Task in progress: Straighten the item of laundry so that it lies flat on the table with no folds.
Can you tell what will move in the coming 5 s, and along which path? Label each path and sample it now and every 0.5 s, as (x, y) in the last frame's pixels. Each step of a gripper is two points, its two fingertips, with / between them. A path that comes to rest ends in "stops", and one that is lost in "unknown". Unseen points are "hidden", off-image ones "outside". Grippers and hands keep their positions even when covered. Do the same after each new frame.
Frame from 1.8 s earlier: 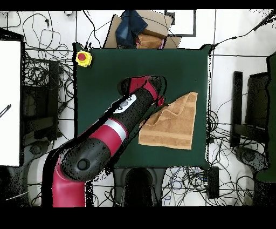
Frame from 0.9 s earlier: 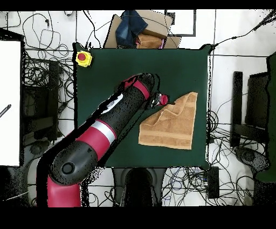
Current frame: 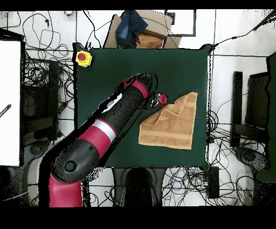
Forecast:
gripper: (168, 103)/(174, 102) (167, 103)/(172, 103) (166, 103)/(172, 103) (165, 100)/(170, 100) (164, 101)/(169, 101) (162, 102)/(168, 102) (162, 109)/(167, 109) (166, 113)/(172, 112) stops

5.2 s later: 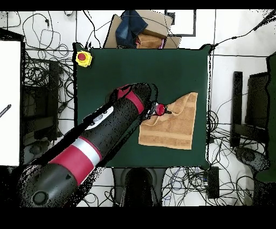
gripper: (165, 108)/(171, 109) (162, 105)/(168, 105) (160, 110)/(165, 110) (154, 109)/(160, 110) (152, 109)/(158, 109) (153, 116)/(158, 116) (155, 116)/(160, 116) (159, 111)/(164, 111) (161, 113)/(166, 113) stops

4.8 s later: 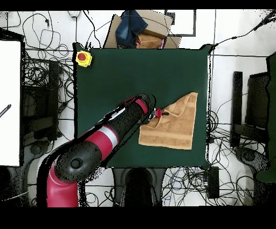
tan towel: (172, 125) (172, 125) (172, 125) (172, 126) (172, 126) (172, 127) (172, 127) (172, 126) (173, 125) (172, 121) (170, 116)
gripper: (162, 114)/(167, 114) (162, 114)/(167, 114) (162, 114)/(167, 114) (164, 116)/(169, 115) (164, 117)/(170, 117) (166, 119)/(171, 118) (171, 122)/(171, 122) (173, 124)/(173, 124) (172, 112)/(172, 112) (168, 99)/(168, 99) (160, 88)/(160, 88)

